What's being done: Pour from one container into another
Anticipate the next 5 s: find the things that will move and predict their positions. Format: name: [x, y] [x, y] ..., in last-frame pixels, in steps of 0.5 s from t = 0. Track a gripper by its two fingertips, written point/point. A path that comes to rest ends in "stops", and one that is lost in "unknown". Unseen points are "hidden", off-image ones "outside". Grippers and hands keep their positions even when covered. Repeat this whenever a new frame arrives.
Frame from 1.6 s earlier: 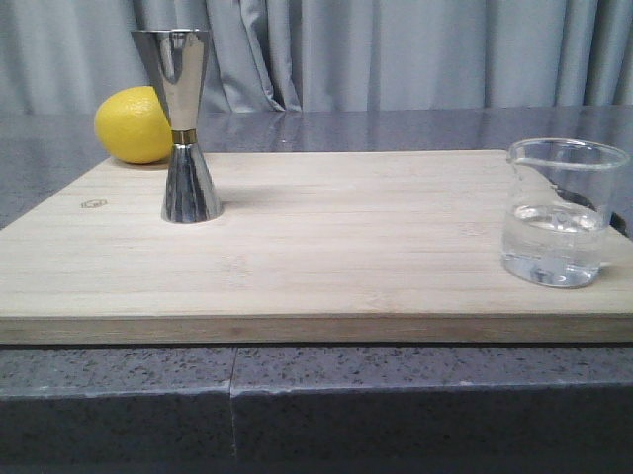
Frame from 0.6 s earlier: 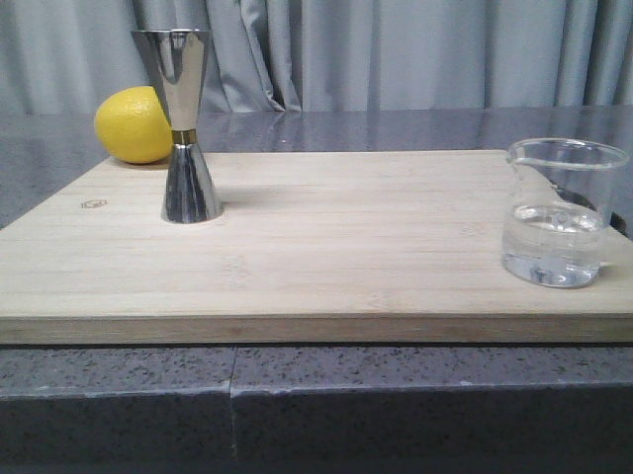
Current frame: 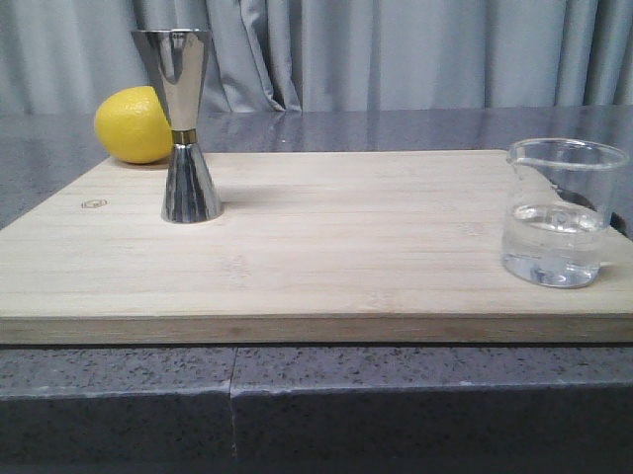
robot's left gripper: outside outside outside outside outside [78, 63]/[146, 59] [178, 109]/[243, 111] [192, 127]/[256, 129] [193, 125]/[236, 125] [200, 125]/[229, 125] [203, 125]/[224, 125]

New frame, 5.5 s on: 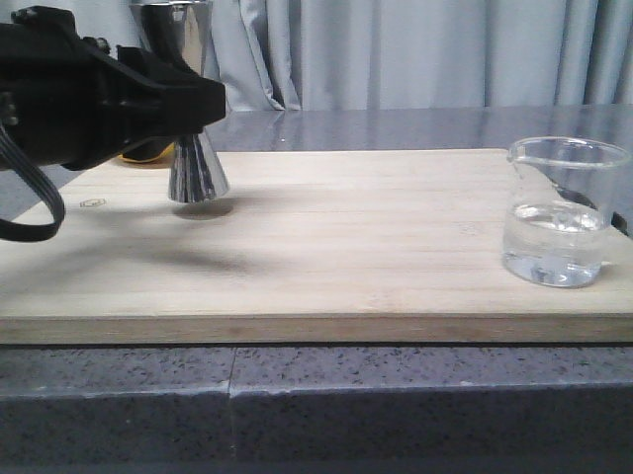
steel double-cone jigger: [185, 102] [205, 74] [225, 47] [233, 36] [235, 36] [244, 41] [252, 45] [266, 53] [289, 69] [310, 83] [316, 88]
clear glass beaker: [562, 212] [562, 212] [562, 212] [562, 212] [558, 201] [540, 145] [521, 88] [510, 54] hidden hidden hidden
robot's left gripper: [205, 103]/[226, 103] [244, 40]/[266, 35] [253, 24]/[274, 18] [253, 26]/[274, 20] [253, 27]/[274, 21] [253, 27]/[274, 21] [263, 29]/[284, 24] [297, 51]/[317, 44] [327, 75]/[347, 69] [340, 73]/[360, 67] [349, 69]/[368, 62]
robot's right gripper: outside outside [542, 222]/[607, 199] [478, 235]/[541, 212] [456, 254]/[514, 229] [466, 247]/[510, 227] [448, 195]/[494, 180] [421, 9]/outside outside outside outside

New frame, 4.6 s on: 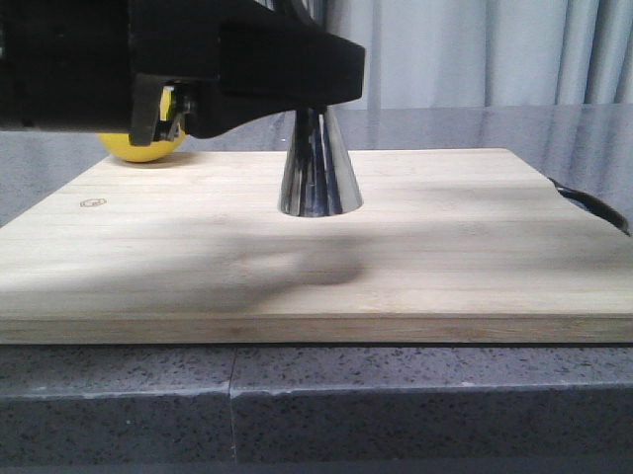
steel double-cone jigger: [312, 84] [316, 89] [321, 94] [323, 98] [323, 95] [321, 92] [320, 90] [319, 89] [320, 90] stops
robot's left gripper: [341, 74]/[360, 67] [349, 69]/[368, 63] [354, 80]/[373, 75] [356, 84]/[374, 79] [355, 80]/[374, 75] stops

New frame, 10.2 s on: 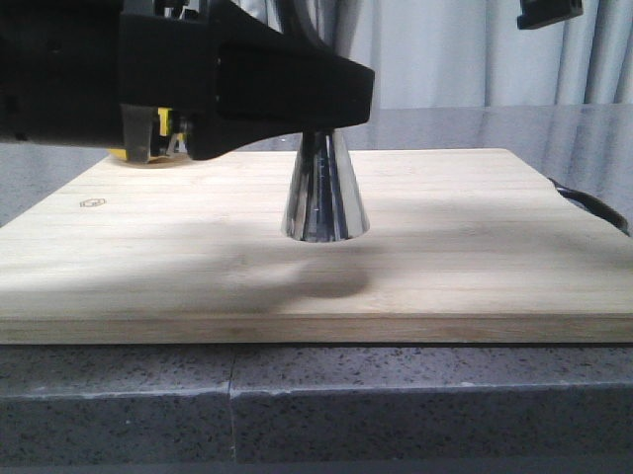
steel double-cone jigger: [319, 103] [319, 103] [312, 98] [277, 72] [248, 52] [243, 55] stops
clear glass beaker: hidden hidden hidden hidden hidden [467, 99] [442, 133] [453, 133] [450, 148] [448, 164] [448, 164]
robot's left gripper: [350, 92]/[369, 88] [350, 92]/[369, 88] [350, 92]/[369, 88] [335, 88]/[353, 83] [270, 44]/[284, 40] [269, 46]/[283, 43] stops
robot's right gripper: outside outside outside outside [446, 31]/[483, 17] [400, 132]/[425, 120] [390, 178]/[404, 161] [400, 180]/[415, 161] [397, 191]/[413, 174] [392, 210]/[408, 195] [392, 209]/[410, 193]

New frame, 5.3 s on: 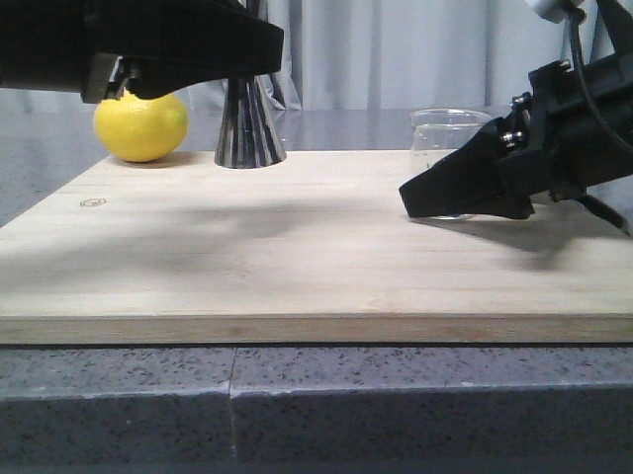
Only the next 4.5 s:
steel double-cone jigger: [242, 58] [241, 61] [212, 62] [211, 88] [234, 124] stops
robot's left gripper: [268, 50]/[282, 47] [268, 50]/[282, 47] [237, 65]/[251, 65] [246, 94]/[260, 93] [260, 128]/[272, 129] [262, 142]/[274, 144] [254, 138]/[283, 143] [253, 144]/[289, 152] [221, 125]/[253, 134] [81, 2]/[109, 9]
robot's right gripper: [392, 211]/[414, 193] [379, 138]/[412, 123] outside outside outside outside outside outside outside outside

